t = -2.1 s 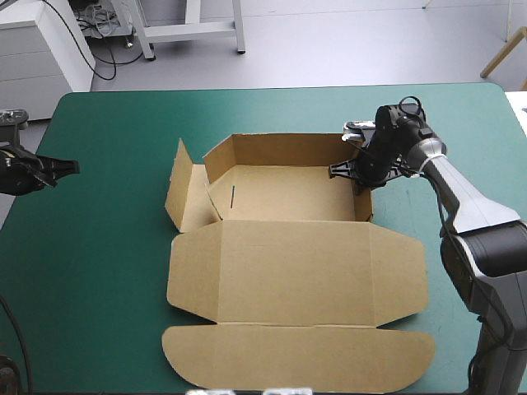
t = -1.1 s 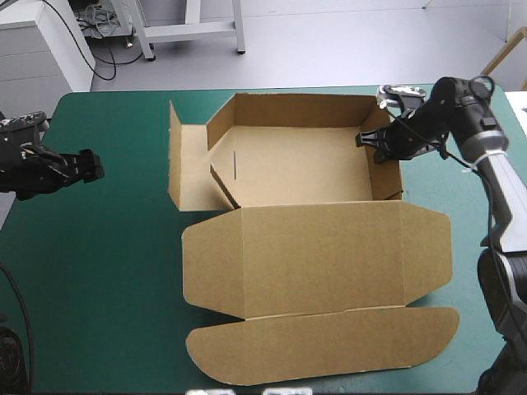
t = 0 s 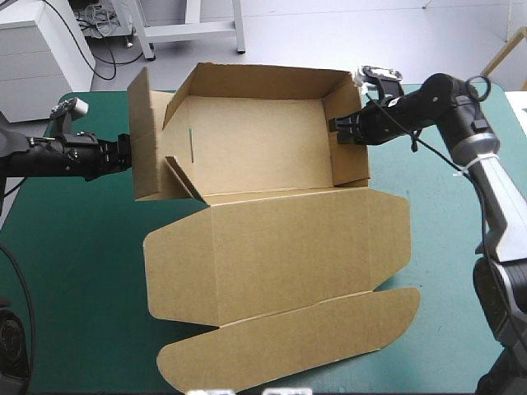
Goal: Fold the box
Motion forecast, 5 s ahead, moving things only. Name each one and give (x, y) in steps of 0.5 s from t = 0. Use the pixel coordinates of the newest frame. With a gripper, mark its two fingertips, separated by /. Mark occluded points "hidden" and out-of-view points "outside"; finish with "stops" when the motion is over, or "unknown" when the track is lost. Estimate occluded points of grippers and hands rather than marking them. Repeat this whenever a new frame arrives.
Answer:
brown cardboard box: (270, 225) (266, 244) (259, 243) (238, 249) (231, 261) (227, 265) (255, 266) (278, 271) stops
left gripper: (153, 155)/(153, 160) (168, 153)/(168, 157) (184, 158)/(184, 163) (182, 159)/(182, 164) (168, 184)/(159, 187) (152, 196)/(145, 197) (181, 194)/(175, 195) (206, 200)/(200, 201) (214, 201)/(201, 201) (228, 200)/(192, 197) (230, 191)/(193, 188)
right gripper: (338, 140)/(344, 135) (318, 153)/(323, 149) (312, 157)/(318, 153) (291, 162)/(297, 159) (283, 173)/(289, 170) (282, 176)/(289, 174) (314, 178)/(320, 176) (334, 189)/(341, 187) (333, 192)/(344, 190) (327, 195)/(356, 192) (325, 188)/(358, 186)

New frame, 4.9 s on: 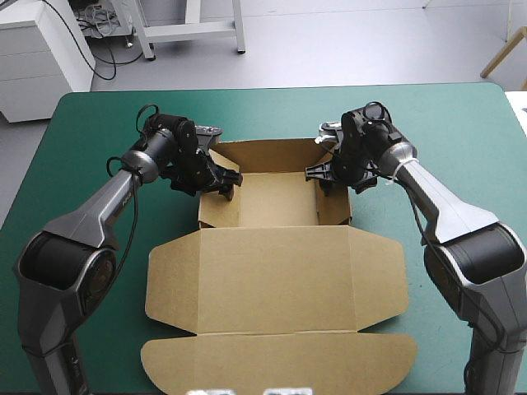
brown cardboard box: (278, 274) (278, 274) (278, 274) (278, 274) (278, 274) (279, 273) (318, 259) (404, 238) (452, 233) stops
left gripper: (230, 199)/(194, 196) (230, 162)/(193, 159) (205, 147)/(167, 144) (176, 136)/(137, 133) (141, 171)/(103, 168) (108, 285)/(74, 276) (90, 342)/(52, 332) (88, 344)/(45, 336) stops
right gripper: (326, 195)/(359, 193) (322, 163)/(355, 161) (322, 165)/(355, 163) (323, 173)/(356, 170) (324, 182)/(354, 179) (329, 188)/(343, 186) (372, 177)/(378, 176) (474, 172)/(477, 172) outside outside outside

